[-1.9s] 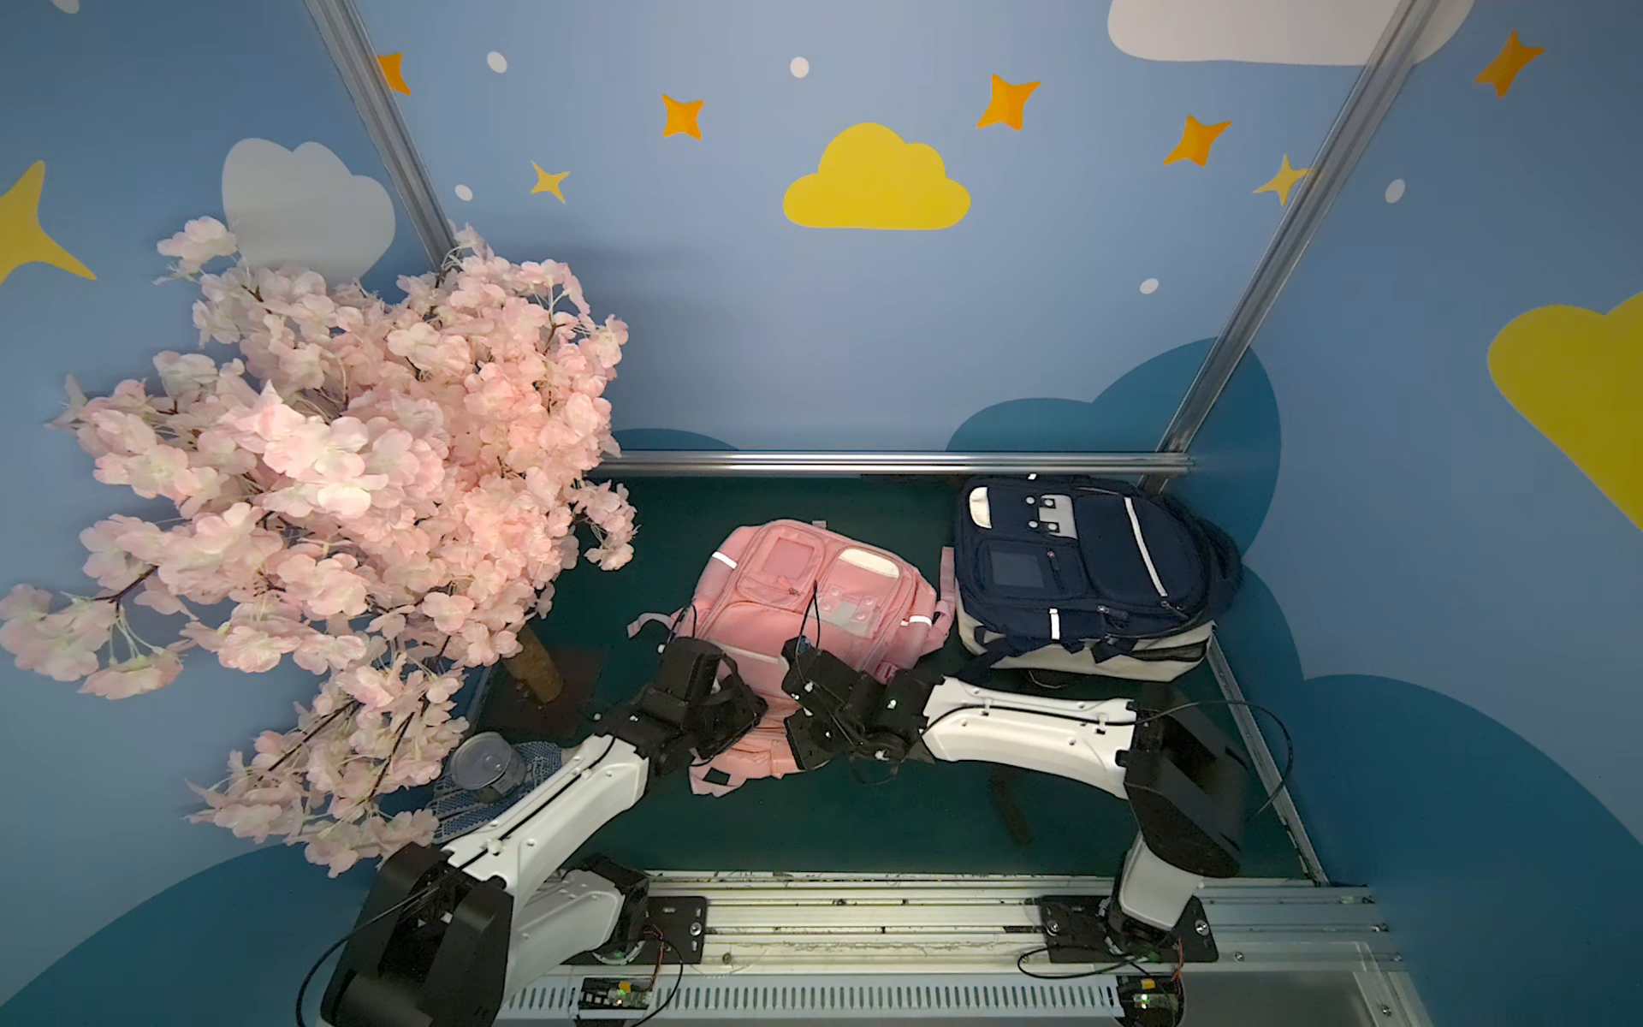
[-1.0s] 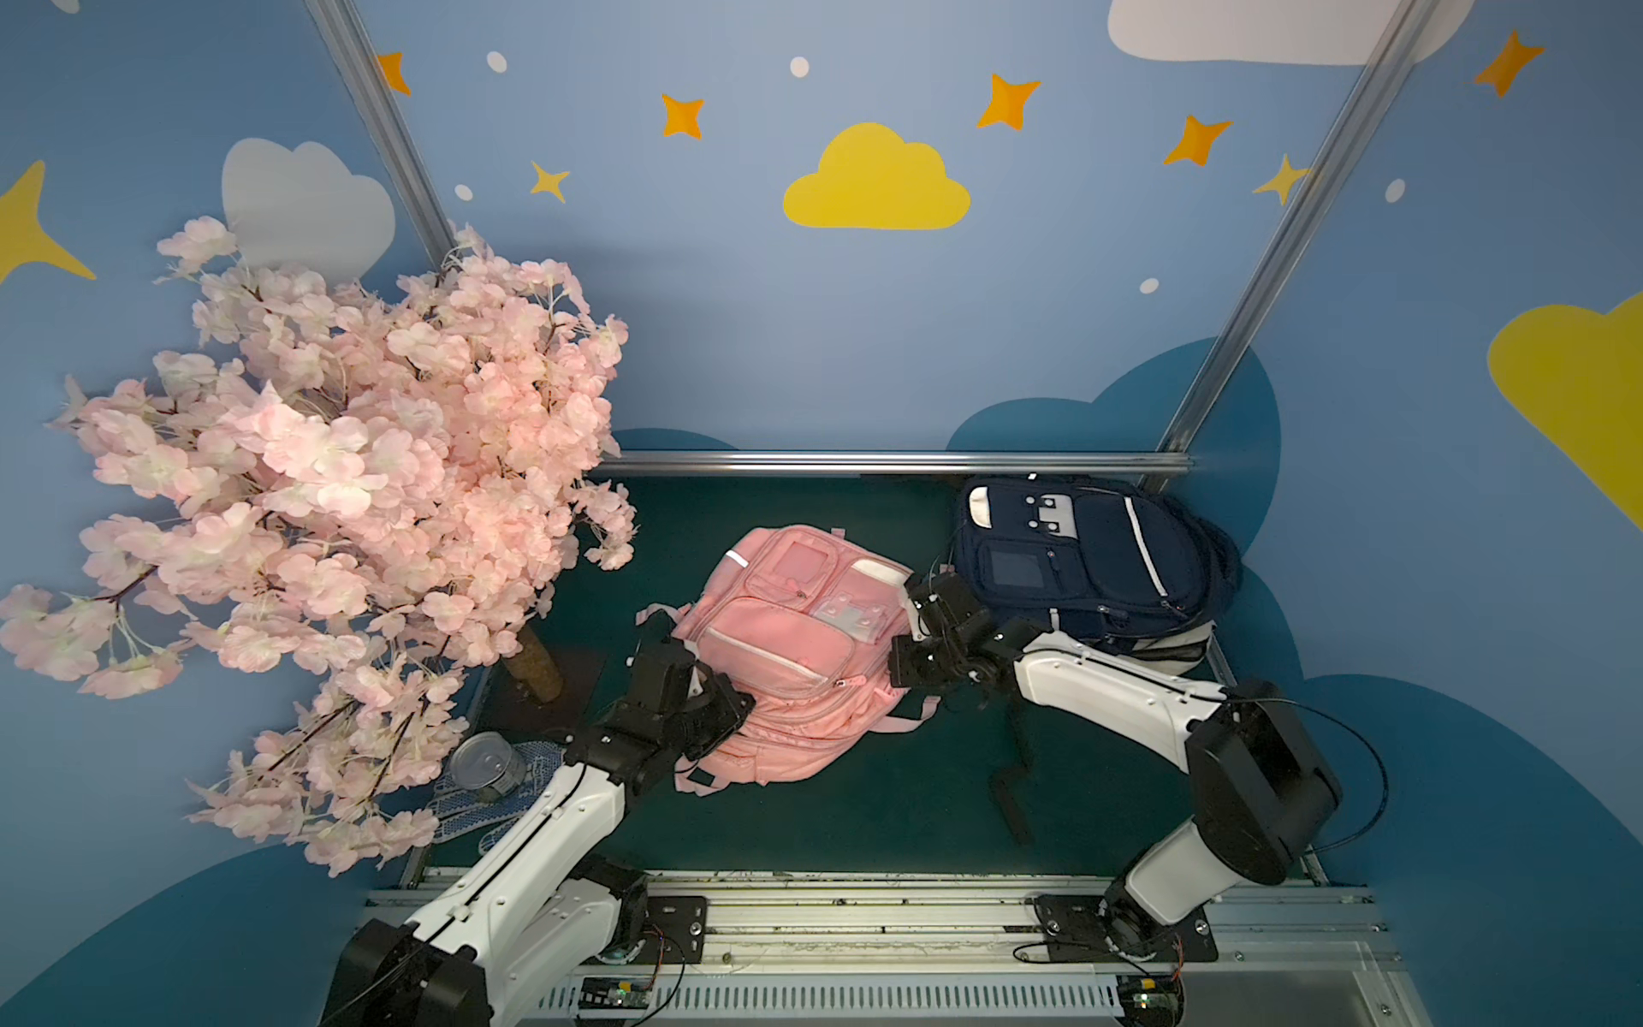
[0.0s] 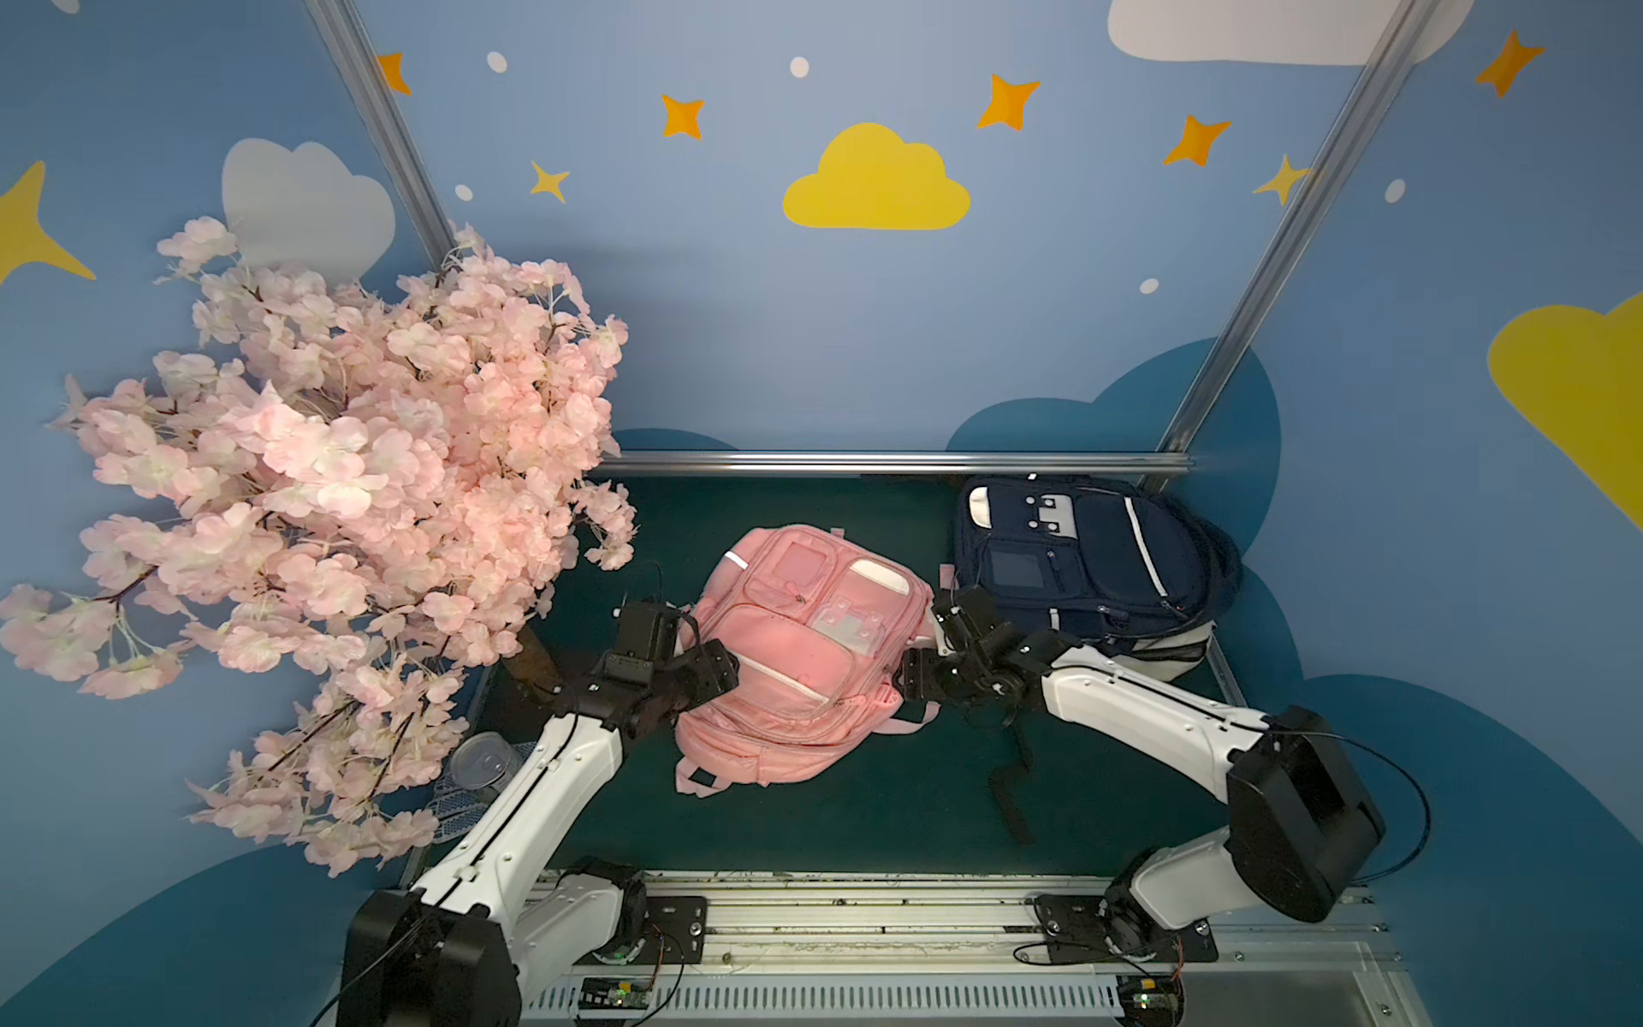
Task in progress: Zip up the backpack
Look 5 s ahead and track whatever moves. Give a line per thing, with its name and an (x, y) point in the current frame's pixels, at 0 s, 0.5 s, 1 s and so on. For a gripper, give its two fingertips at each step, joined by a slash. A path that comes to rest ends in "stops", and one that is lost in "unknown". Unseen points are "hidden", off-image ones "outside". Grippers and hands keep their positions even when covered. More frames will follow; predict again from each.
pink backpack: (798, 652) (796, 654) (812, 659) (832, 649) (821, 657) (821, 657) (822, 655) (823, 649) stops
robot's left gripper: (691, 684)/(734, 662) (689, 710)/(718, 695) (753, 745)/(759, 742) (844, 761)/(868, 758) (729, 696)/(773, 679) (688, 673)/(722, 655) (716, 680)/(720, 677) (749, 722)/(750, 721) (799, 740)/(801, 740) (802, 737)/(821, 725) (757, 739)/(781, 721)
robot's right gripper: (895, 682)/(936, 685) (880, 686)/(894, 688) (904, 636)/(908, 636) (912, 584)/(916, 584) (903, 590)/(946, 588) (908, 696)/(949, 701) (915, 690)/(916, 691) (927, 587)/(928, 587) (901, 579)/(930, 579) (858, 711)/(886, 705) (812, 765)/(838, 762)

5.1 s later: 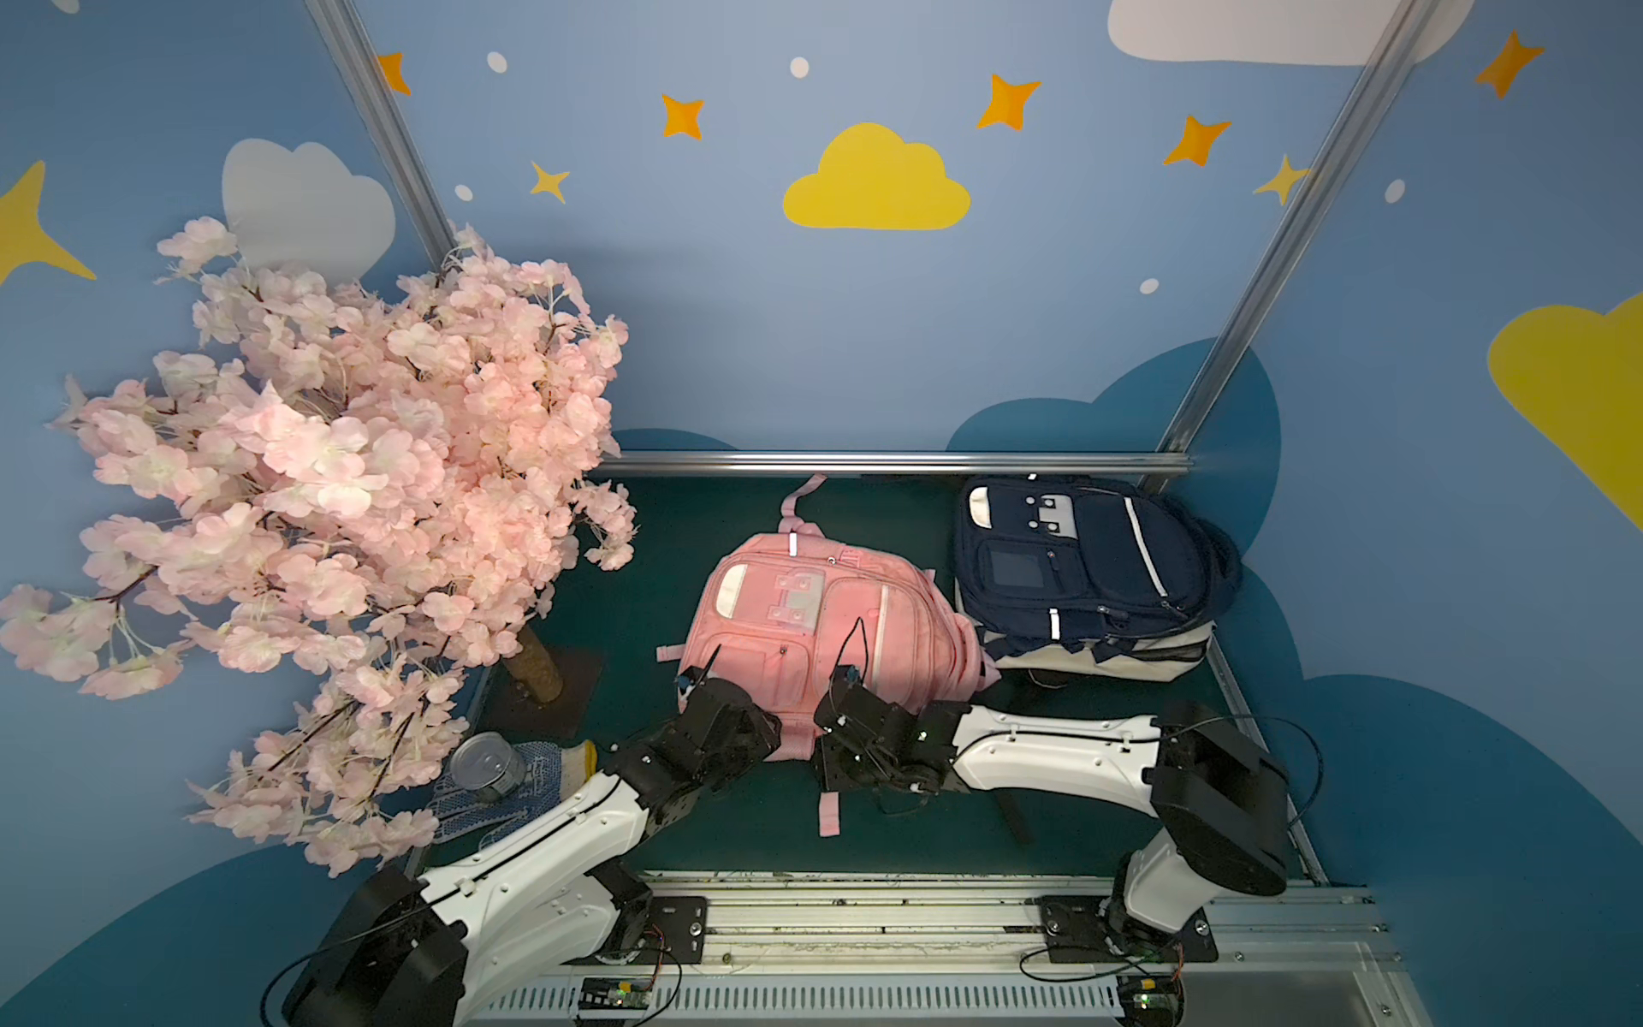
robot's left gripper: (753, 740)/(777, 721) (758, 746)/(779, 729) (761, 745)/(780, 731) (748, 773)/(776, 750) (770, 753)/(781, 745) (766, 722)/(766, 722) (747, 728)/(762, 715) (758, 744)/(778, 726) (770, 732)/(772, 730) stops

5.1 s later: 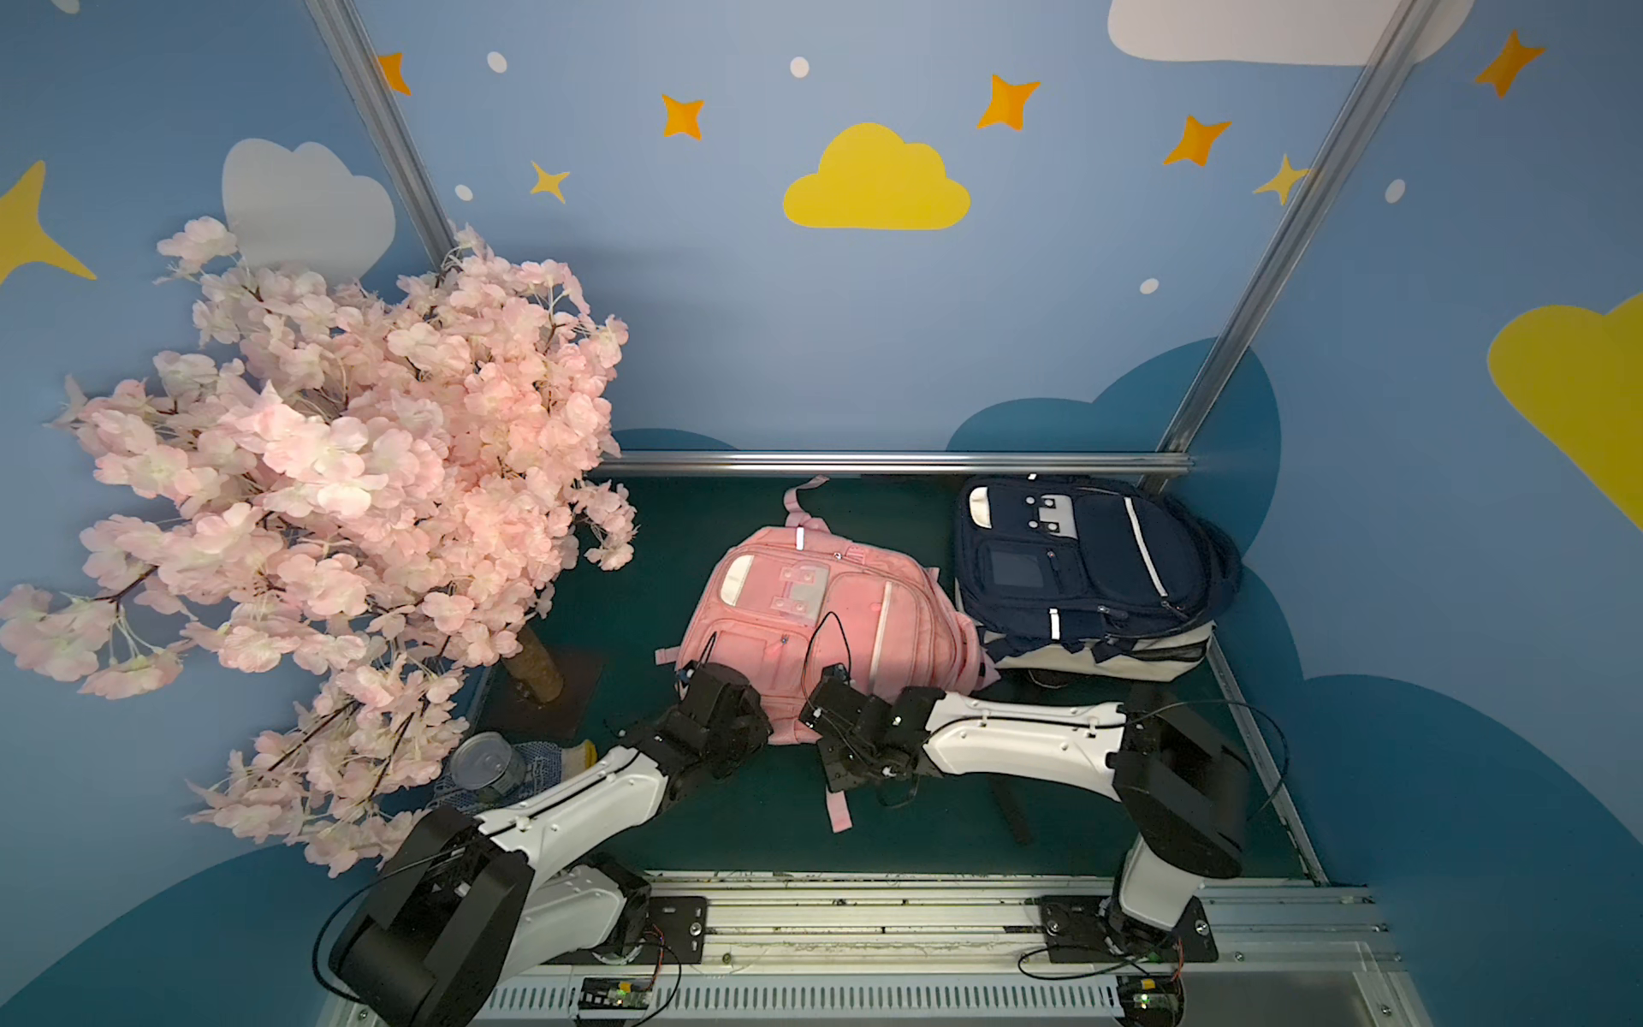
pink backpack: (824, 634) (814, 631) (798, 632) (784, 635) (777, 637) (773, 637) (777, 635) (772, 637) (770, 638) stops
robot's left gripper: (763, 723)/(765, 722) (746, 709)/(747, 708) (717, 709)/(745, 686) (749, 757)/(775, 735) (744, 727)/(745, 726) (734, 726)/(735, 725) (709, 747)/(739, 719) (734, 739)/(739, 734) (726, 730)/(727, 729) (686, 724)/(713, 699) (699, 767)/(726, 738)
robot's right gripper: (842, 761)/(843, 761) (902, 744)/(903, 744) (838, 762)/(838, 761) (815, 769)/(815, 768) (840, 759)/(841, 759) (868, 740)/(869, 740) (794, 759)/(794, 759) (802, 761)/(802, 760) (868, 719)/(869, 719) (808, 748)/(809, 747) (778, 761)/(778, 761)

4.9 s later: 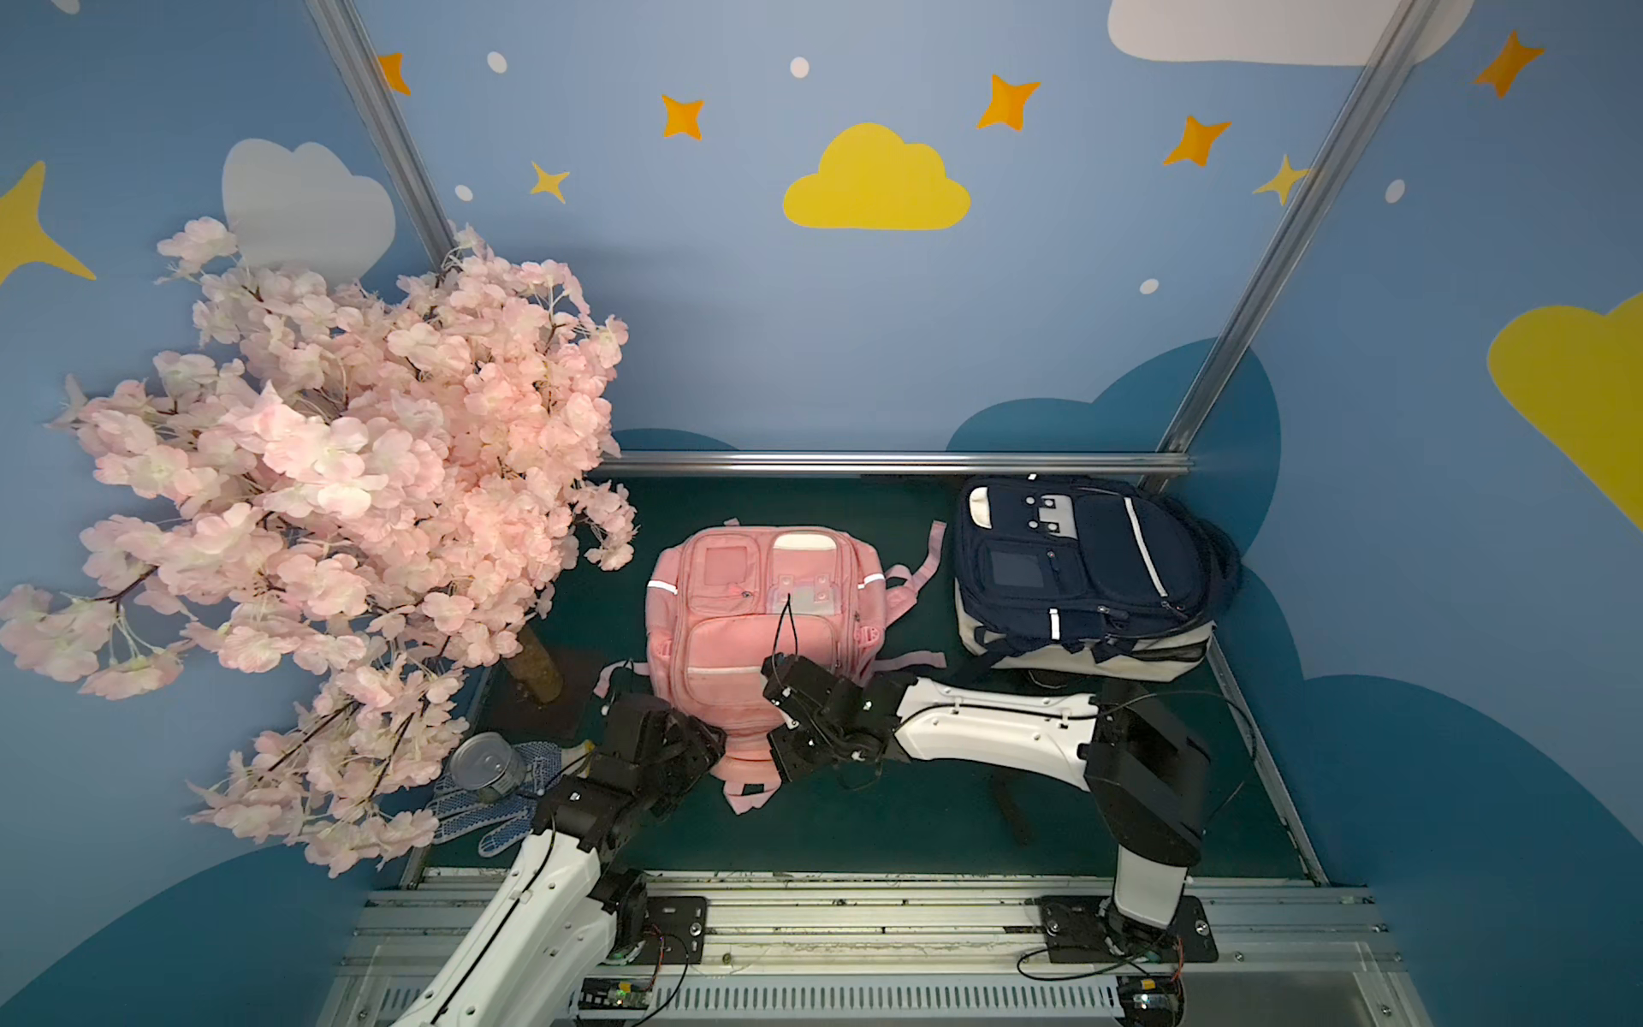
pink backpack: (765, 650) (765, 650) (770, 646) (774, 641) (773, 639) (771, 638) (766, 637) (772, 625) (796, 594) (821, 574) (845, 626)
robot's left gripper: (694, 767)/(723, 735) (713, 756)/(719, 750) (709, 750)/(712, 747) (679, 728)/(708, 705) (704, 767)/(743, 734) (729, 752)/(746, 738) (708, 739)/(712, 735) (707, 735)/(711, 731) (754, 626)/(759, 626) (818, 527)/(824, 531) (818, 546)/(822, 554)
robot's right gripper: (780, 759)/(780, 759) (788, 763)/(788, 762) (856, 719)/(857, 719) (792, 763)/(793, 762) (774, 758)/(775, 758) (786, 763)/(787, 763) (851, 724)/(852, 724) (872, 704)/(872, 704) (886, 645)/(924, 633) (917, 594)/(963, 563) (938, 571)/(987, 530)

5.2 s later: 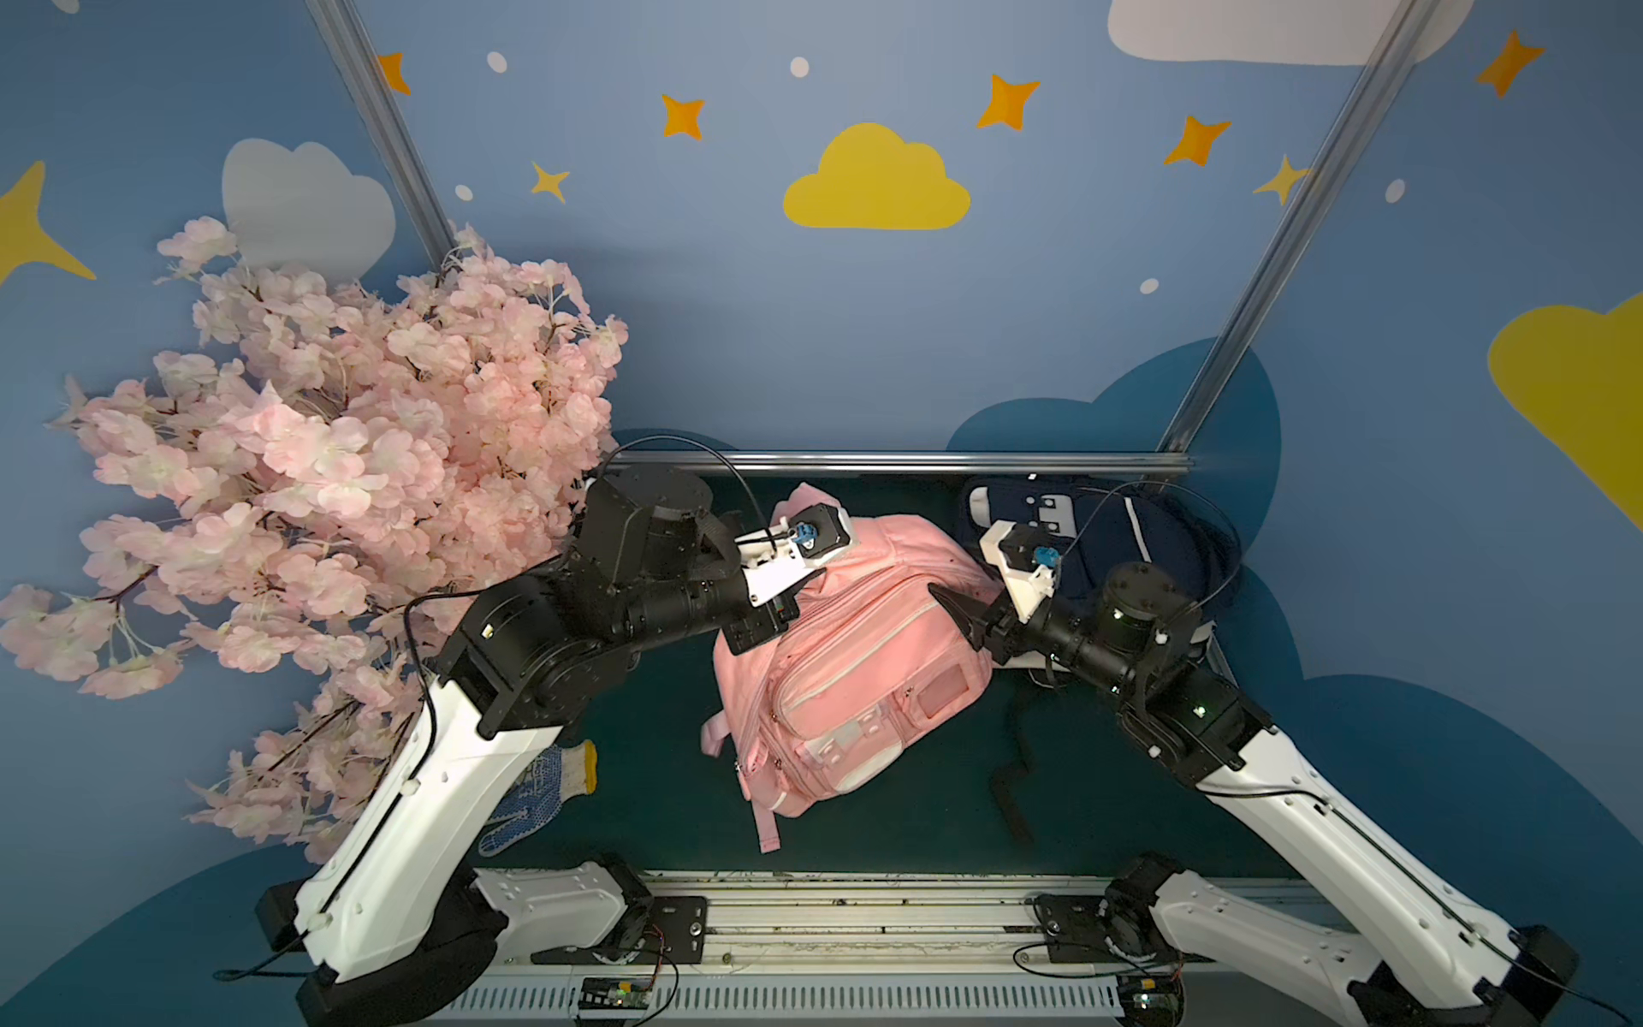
pink backpack: (850, 657) (834, 632) (822, 620) (815, 629) (809, 631) (787, 615) (727, 592) (695, 588) stops
robot's left gripper: (816, 553)/(820, 561) (807, 484)/(828, 515) (687, 512)/(766, 522) (719, 711)/(779, 701) (727, 735)/(779, 719) (704, 711)/(745, 690) (635, 685)/(678, 659) (642, 672)/(699, 643) (747, 641)/(805, 625) (912, 582)/(961, 575) (958, 571)/(991, 567)
robot's right gripper: (932, 586)/(963, 550) (913, 586)/(913, 585) (939, 550)/(940, 550) (883, 550)/(910, 556) (904, 609)/(940, 616) (854, 644)/(886, 649) (783, 610)/(812, 615) (752, 600)/(780, 605) (911, 535)/(944, 545) (1097, 580)/(1132, 605) (1157, 602)/(1186, 633)

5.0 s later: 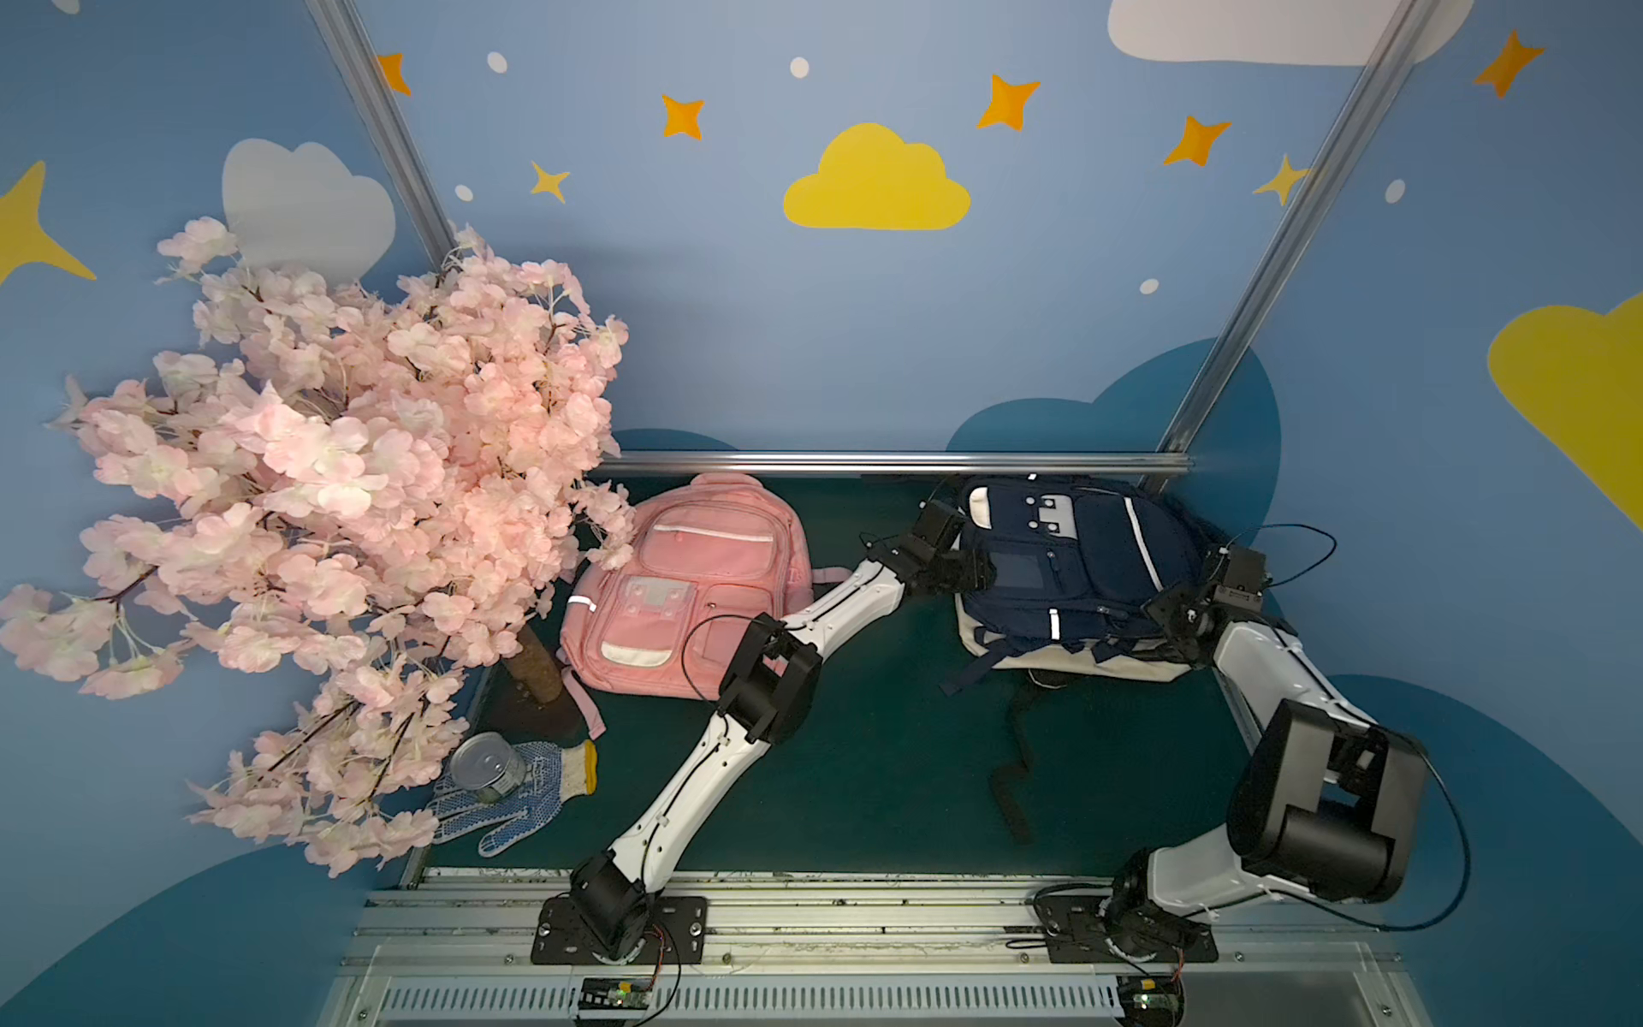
navy blue backpack: (1091, 565) (1089, 565) (1083, 565) (1028, 568) (950, 573) (881, 612) (892, 615) (903, 617) (900, 624) (880, 636) (865, 644)
robot's left gripper: (958, 572)/(991, 568) (965, 568)/(980, 566) (967, 567)/(975, 566) (938, 554)/(946, 554) (826, 545)/(833, 545) (735, 569)/(778, 566) (726, 675)/(779, 658) (759, 661)/(780, 652) (812, 616)/(821, 613) (755, 644)/(764, 640) (737, 647)/(778, 633)
robot's right gripper: (1159, 604)/(1187, 636) (1166, 619)/(1182, 636) (1171, 615)/(1172, 615) (1152, 592)/(1153, 593) (1041, 605)/(1041, 605) (893, 710)/(930, 702) (992, 607)/(1044, 615) (998, 625)/(1023, 630) (1047, 608)/(1050, 609) (983, 649)/(986, 649) (971, 671)/(974, 671)

